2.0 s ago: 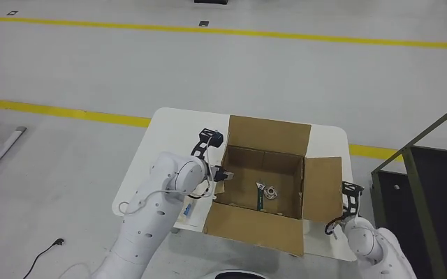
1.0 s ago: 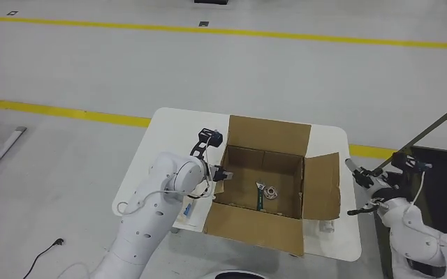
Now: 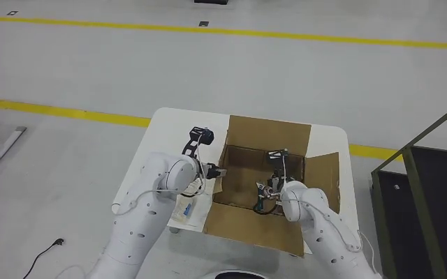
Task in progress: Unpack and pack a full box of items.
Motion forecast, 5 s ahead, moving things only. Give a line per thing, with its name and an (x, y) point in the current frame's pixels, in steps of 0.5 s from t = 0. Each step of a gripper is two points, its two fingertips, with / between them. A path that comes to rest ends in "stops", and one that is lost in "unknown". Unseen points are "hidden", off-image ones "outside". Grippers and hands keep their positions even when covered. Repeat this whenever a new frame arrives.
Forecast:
round metal flange: (270, 193) (270, 193) (270, 193) hidden hidden hidden (276, 161) (330, 157) (363, 183) (348, 210) (343, 213)
robot's left gripper: (192, 161)/(228, 173) (193, 159)/(229, 172) (194, 160)/(229, 173) (193, 160)/(229, 173) (193, 159)/(229, 172) (193, 159)/(229, 172) (194, 159)/(230, 172) (198, 160)/(234, 175) (204, 162)/(238, 177) stops
robot's right gripper: (273, 176)/(273, 176) (265, 188)/(280, 182) (265, 191)/(281, 186) (264, 194)/(279, 189) (264, 195)/(277, 190) (267, 189)/(271, 188) (272, 162)/(277, 161) (333, 151)/(337, 153) (367, 182)/(372, 185) (349, 206)/(354, 209) (340, 210)/(345, 213)

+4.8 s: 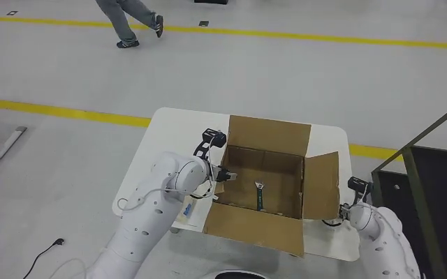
robot's left gripper: (203, 162)/(238, 178) (202, 162)/(237, 177) (199, 161)/(234, 175) (196, 161)/(232, 175) (194, 160)/(229, 173) (193, 158)/(229, 171) stops
robot's right gripper: (341, 209)/(346, 211) (332, 204)/(356, 215) (327, 159)/(344, 164) (283, 169)/(284, 169) (265, 183)/(267, 183) (253, 187)/(269, 185) (253, 193)/(269, 191) (253, 194)/(266, 192) (256, 192)/(264, 191) (257, 190)/(263, 189) (260, 183)/(261, 183)

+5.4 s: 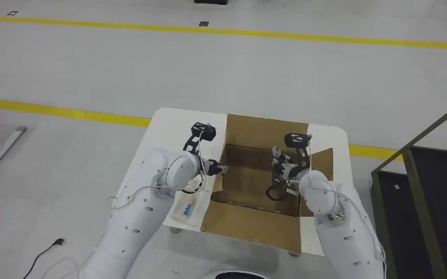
green-handled adjustable wrench: (275, 167) (290, 162) (328, 146) (362, 154) (342, 182) (321, 199) (316, 204) stops
robot's right gripper: (273, 161)/(274, 161) (289, 155)/(290, 155) (314, 132)/(315, 133) (380, 145)/(381, 146) (343, 175)/(344, 175) (317, 192)/(319, 193) (313, 198)/(315, 198) (312, 190)/(320, 192) (351, 151)/(351, 151) (336, 144)/(336, 147) (317, 150)/(334, 157)

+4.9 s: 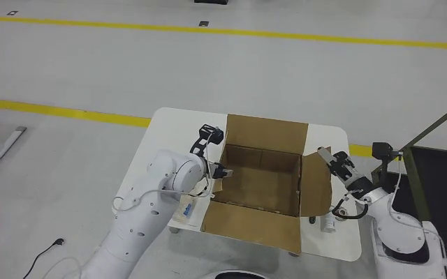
clear plastic bottle: (186, 202) (186, 202) (186, 202) (186, 202) (186, 202) (186, 202) (186, 201) (186, 195) (189, 170) (193, 158) (201, 147)
robot's left gripper: (198, 158)/(234, 174) (169, 162)/(202, 186) (168, 163)/(200, 186) (161, 175)/(188, 200) (163, 186)/(190, 208) (167, 188)/(195, 206) (169, 195)/(193, 209) (175, 196)/(187, 204) (176, 168)/(189, 176) (185, 158)/(198, 168) (187, 155)/(201, 165)
robot's right gripper: (317, 150)/(334, 157) (316, 150)/(333, 156) (313, 151)/(327, 153) (318, 153)/(331, 155) (319, 150)/(334, 153) (314, 151)/(331, 152) (314, 154)/(331, 155) (311, 154)/(329, 156) (332, 141)/(354, 151) (311, 166)/(337, 174) (308, 170)/(317, 173)

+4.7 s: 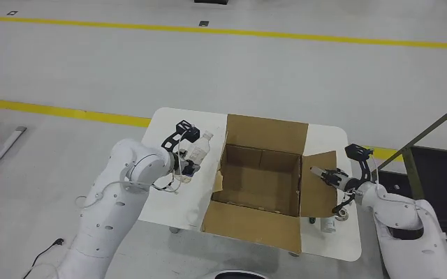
open cardboard box: (263, 183) (251, 187) (246, 189) (245, 189) (243, 190) (244, 190) (244, 189) (241, 188) (239, 187) (238, 186) (243, 185)
clear plastic bottle: (194, 158) (205, 140) (220, 140) (235, 151) (244, 166) (241, 175) (238, 183) (235, 187) (233, 191) (232, 194) (238, 192)
robot's left gripper: (185, 158)/(198, 168) (193, 145)/(207, 155) (223, 147)/(236, 156) (227, 153)/(240, 161) (237, 171)/(250, 176) (235, 177)/(248, 179) (229, 193)/(243, 192) (218, 196)/(233, 196) (215, 198)/(233, 199) (209, 194)/(243, 196) (215, 173)/(250, 179)
robot's right gripper: (309, 169)/(334, 176) (303, 173)/(304, 173) (297, 174)/(297, 174) (297, 173)/(297, 173) (295, 174)/(296, 174) (298, 175)/(298, 175) (297, 175)/(298, 175) (297, 175)/(298, 175) (296, 176)/(297, 176) (297, 176)/(297, 176) (299, 172)/(300, 172)

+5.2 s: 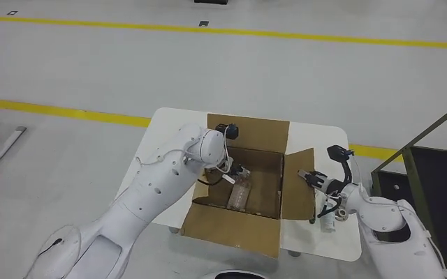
open cardboard box: (245, 185) (242, 185) (240, 186) (242, 190) (244, 190) (244, 190) (244, 190) (248, 191) (254, 193) (260, 194) (260, 194)
clear plastic bottle: (240, 192) (238, 191) (233, 191) (214, 195) (215, 195) (215, 195) (215, 195) (219, 195) (225, 197) stops
robot's left gripper: (211, 164)/(249, 175) (183, 156)/(222, 167) (175, 159)/(215, 167) (177, 160)/(217, 167) (183, 159)/(223, 164) (190, 169)/(227, 179) (194, 173)/(226, 181) (209, 178)/(210, 178) (213, 176)/(214, 176) (199, 174)/(222, 174) (192, 173)/(226, 174)
robot's right gripper: (297, 171)/(298, 172) (295, 168)/(296, 168) (291, 164)/(291, 164) (292, 169)/(293, 169) (296, 158)/(314, 164) (322, 163)/(364, 165) (314, 168)/(348, 167) (329, 172)/(330, 172) (330, 186)/(330, 186) (324, 193)/(325, 193) (324, 193)/(325, 193)

